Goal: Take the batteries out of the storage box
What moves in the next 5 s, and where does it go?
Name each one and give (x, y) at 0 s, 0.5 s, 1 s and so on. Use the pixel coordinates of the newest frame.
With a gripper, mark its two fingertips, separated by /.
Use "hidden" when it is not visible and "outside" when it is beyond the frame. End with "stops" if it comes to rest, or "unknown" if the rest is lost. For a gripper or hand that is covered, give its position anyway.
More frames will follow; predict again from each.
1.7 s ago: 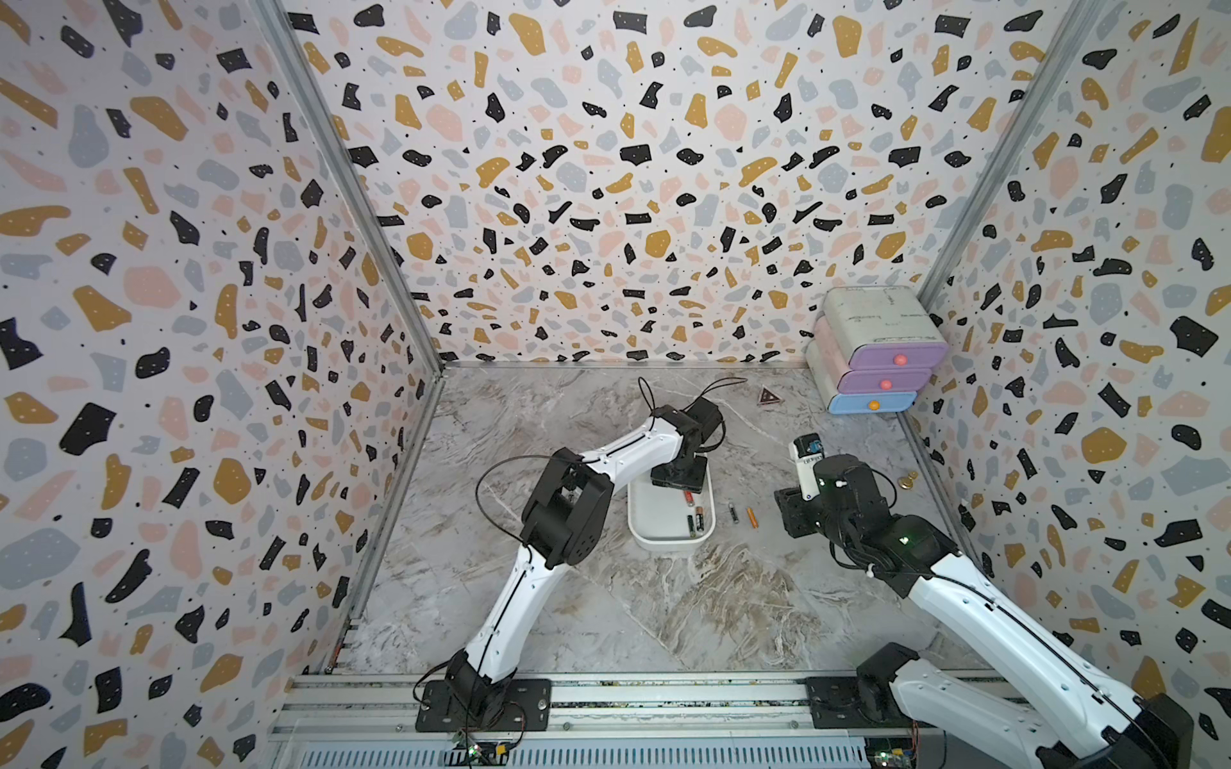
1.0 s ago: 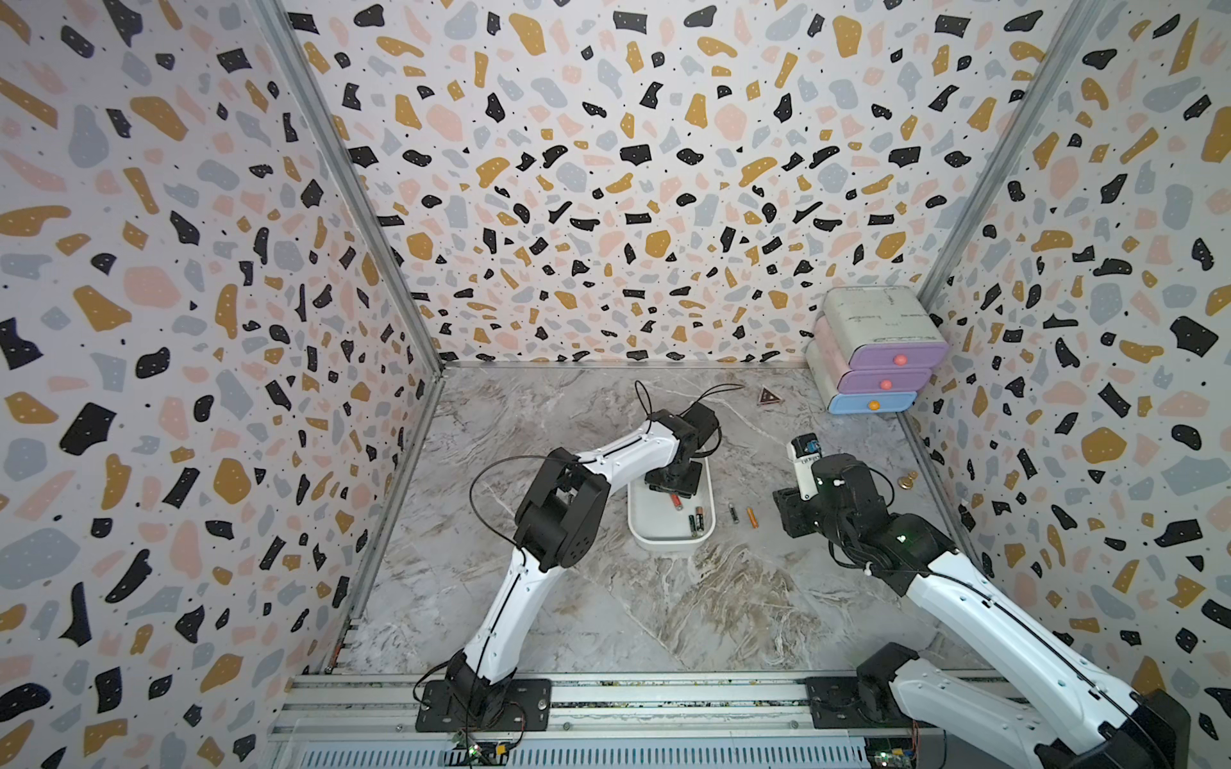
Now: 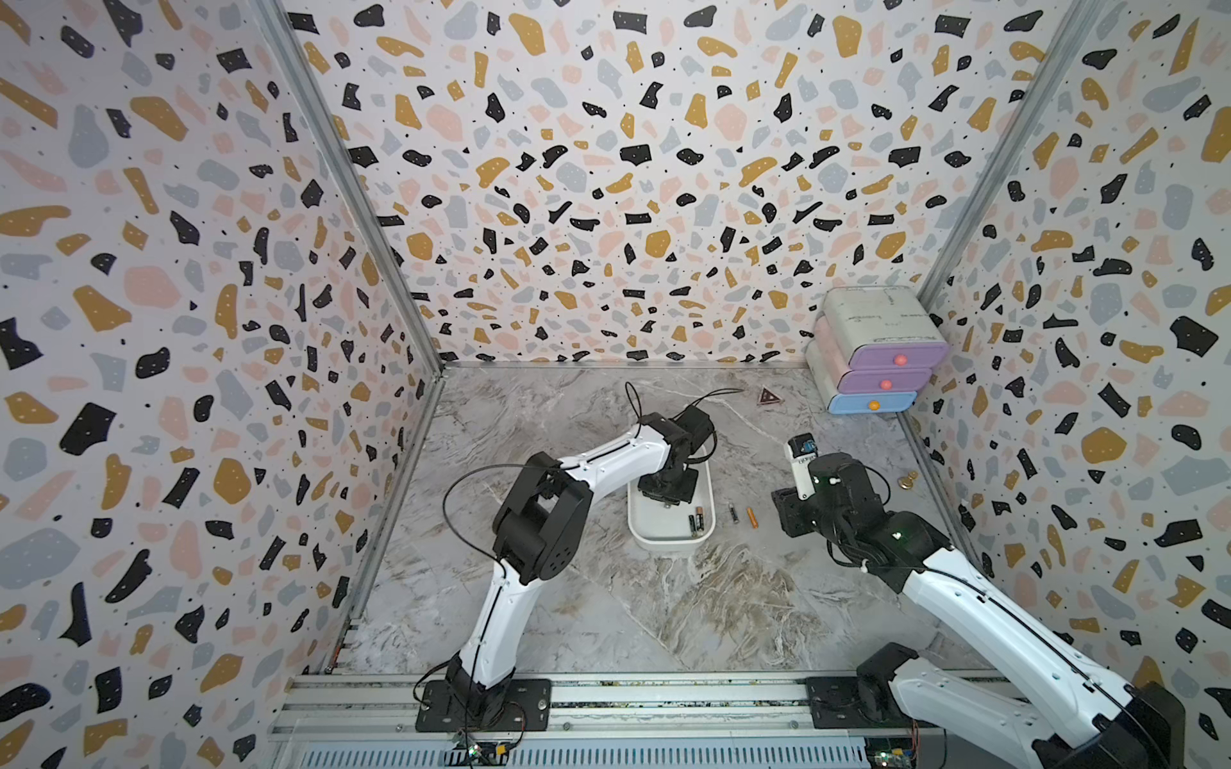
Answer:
left gripper: (664, 504)/(673, 504) (623, 502)/(634, 502) (592, 500)/(604, 500) (599, 499)/(612, 499) (595, 492)/(610, 490) (587, 504)/(591, 492) stops
right gripper: (787, 531)/(773, 494) (775, 536)/(756, 502) (765, 540)/(742, 508) (764, 540)/(741, 508) (752, 533)/(730, 502) (694, 498)/(679, 474) (667, 479)/(656, 461) (675, 480)/(661, 473) (679, 483)/(664, 480) (679, 484)/(666, 483) (684, 479)/(674, 473)

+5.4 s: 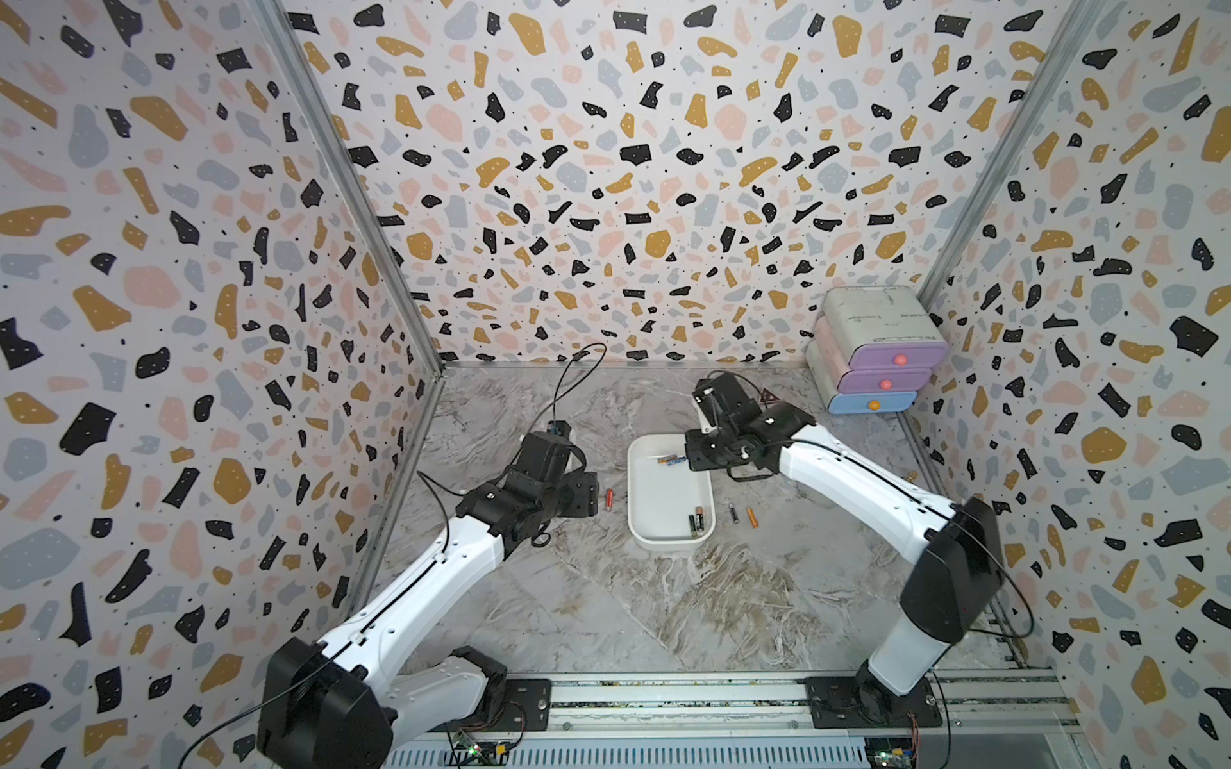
left gripper: (596, 511)/(596, 494) (619, 516)/(633, 485) (621, 515)/(634, 485) (625, 509)/(637, 482) (631, 498)/(643, 473) (656, 484)/(672, 465) (672, 491)/(692, 472) (681, 484)/(700, 466) (688, 481)/(707, 462) (688, 469)/(707, 452) (681, 479)/(699, 462)
right gripper: (694, 469)/(687, 456) (763, 512)/(753, 501) (767, 521)/(756, 513) (767, 521)/(755, 513) (773, 521)/(758, 509) (798, 534)/(782, 495) (797, 541)/(778, 500) (803, 543)/(784, 498) stops

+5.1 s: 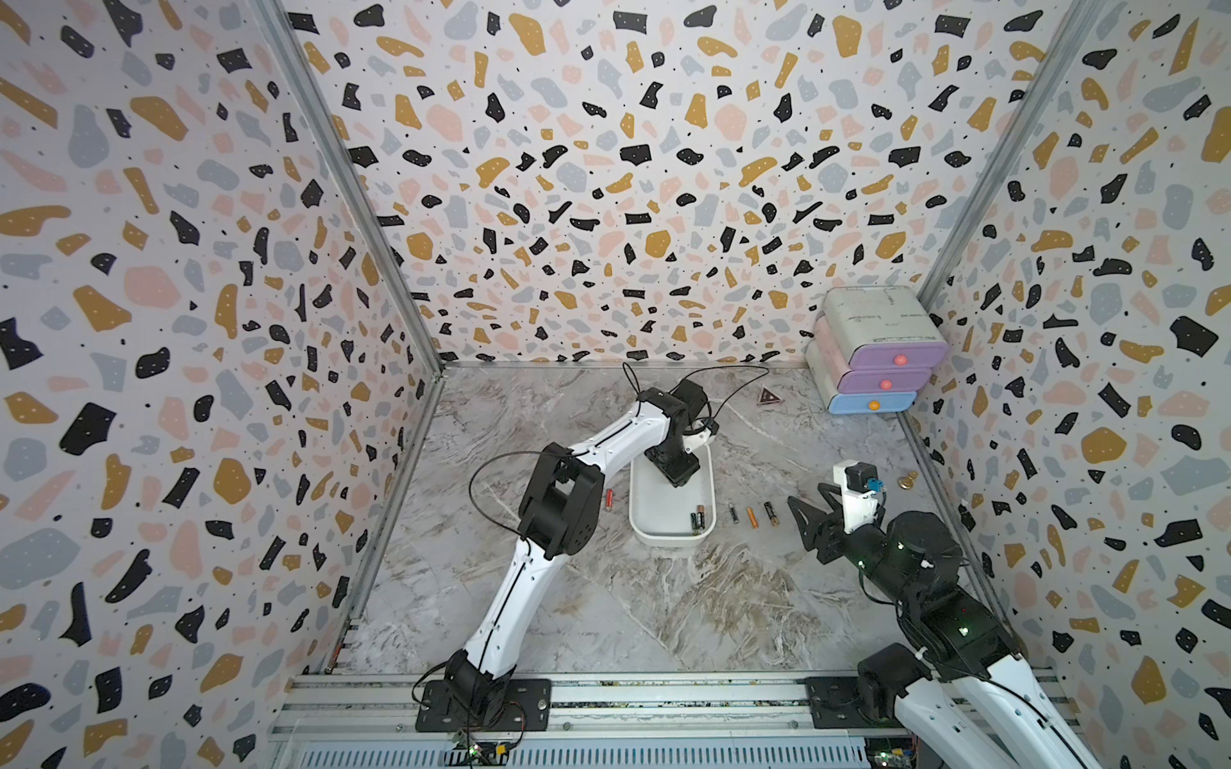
left gripper: (679, 484)/(696, 467) (687, 467)/(706, 452) (683, 464)/(701, 449) (684, 466)/(701, 451) (686, 470)/(702, 456) (685, 466)/(701, 453) (683, 459)/(700, 445) (643, 468)/(656, 454) (603, 485)/(611, 471) stops
right gripper: (808, 548)/(789, 498) (810, 548)/(791, 498) (810, 550)/(791, 500) (815, 549)/(795, 498) (821, 548)/(800, 495) (815, 543)/(793, 492) (802, 535)/(779, 489) (747, 503)/(728, 473) (695, 473)/(680, 461) (687, 474)/(672, 468) (689, 475)/(673, 471)

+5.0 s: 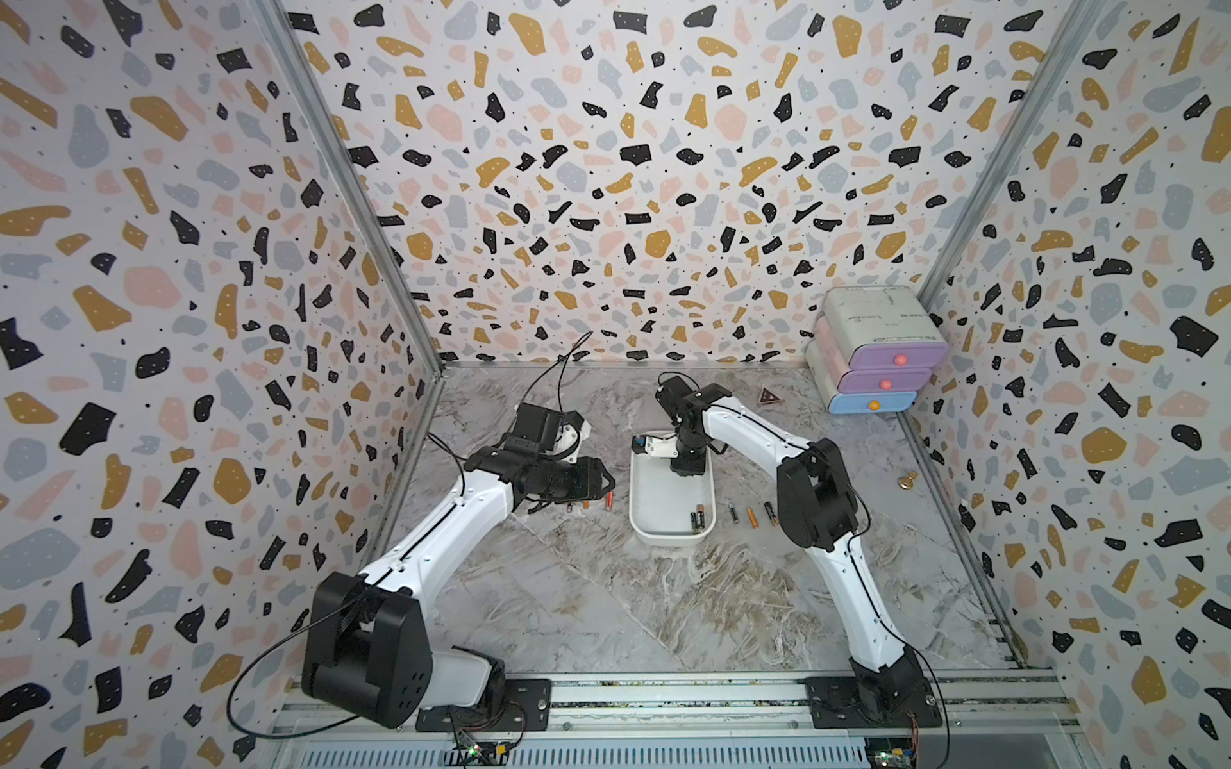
right gripper: (689, 475)/(673, 471) (687, 473)/(672, 469) (684, 469)/(668, 465) (682, 466)/(667, 463) (687, 470)/(673, 466) (687, 466)/(675, 462) (683, 457)/(672, 453) (731, 452)/(720, 445) (792, 499)/(783, 493) (790, 511)/(778, 506) (794, 517)/(781, 513)

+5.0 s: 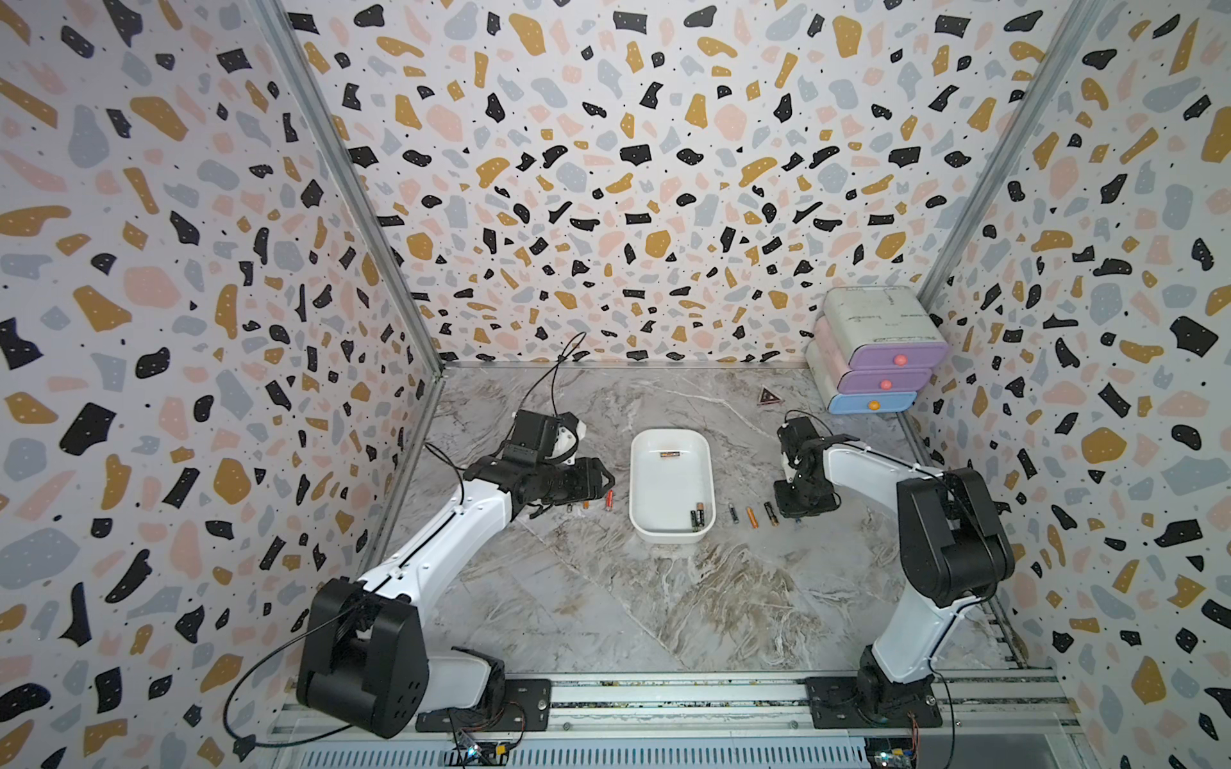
right gripper: (794, 517)/(781, 513) (783, 495)/(769, 486) (759, 480)/(746, 467) (690, 494)/(675, 484) (681, 474)/(666, 468) (676, 465)/(661, 459) (679, 469)/(665, 463) (677, 459)/(661, 455) (675, 460)/(660, 456) (674, 469)/(660, 465) (676, 471)/(661, 467)

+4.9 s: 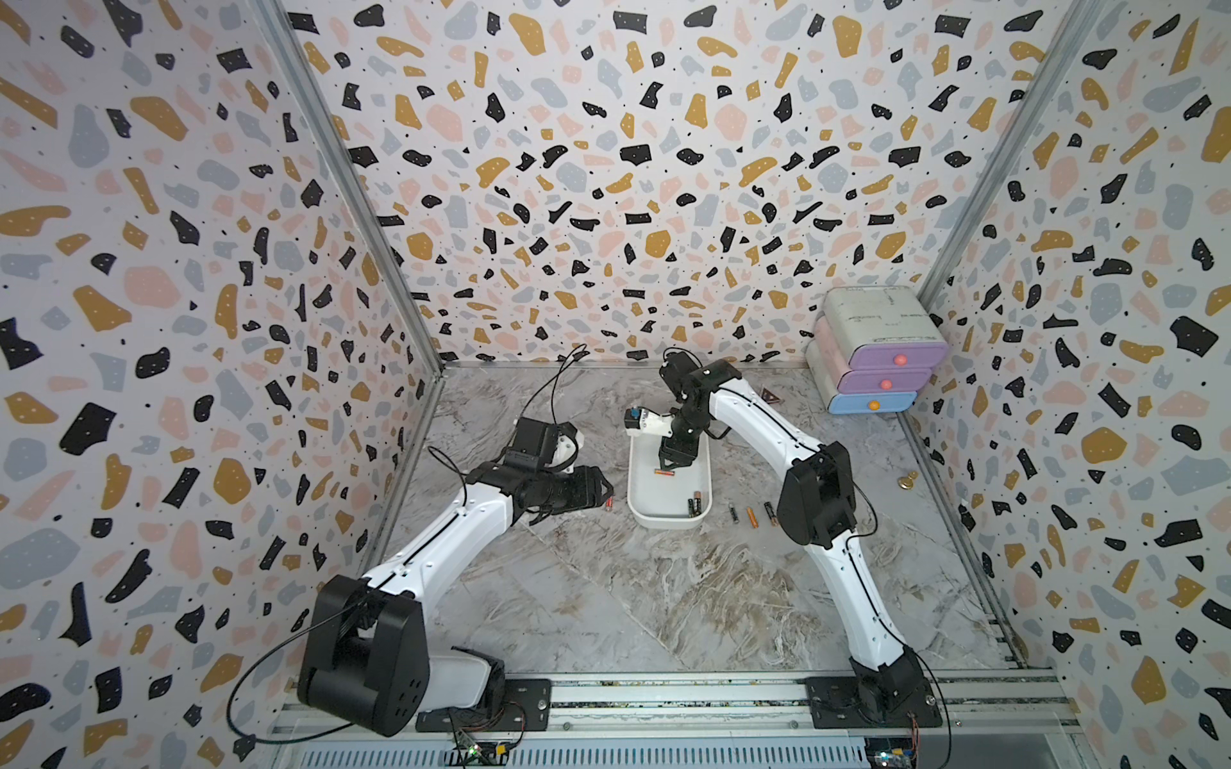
left gripper: (602, 504)/(614, 488) (602, 504)/(614, 488) (602, 504)/(614, 488) (599, 503)/(610, 486) (573, 500)/(583, 477) (573, 502)/(583, 479) (582, 504)/(592, 486) (611, 496)/(622, 485) (620, 489)/(634, 486) stops
right gripper: (677, 467)/(662, 463) (673, 486)/(660, 481) (673, 479)/(662, 475) (677, 473)/(665, 468) (693, 453)/(680, 442) (797, 507)/(785, 501) (813, 513)/(801, 509) (817, 513)/(802, 511) (798, 505)/(785, 488) (758, 515)/(744, 496) (737, 529)/(717, 513)

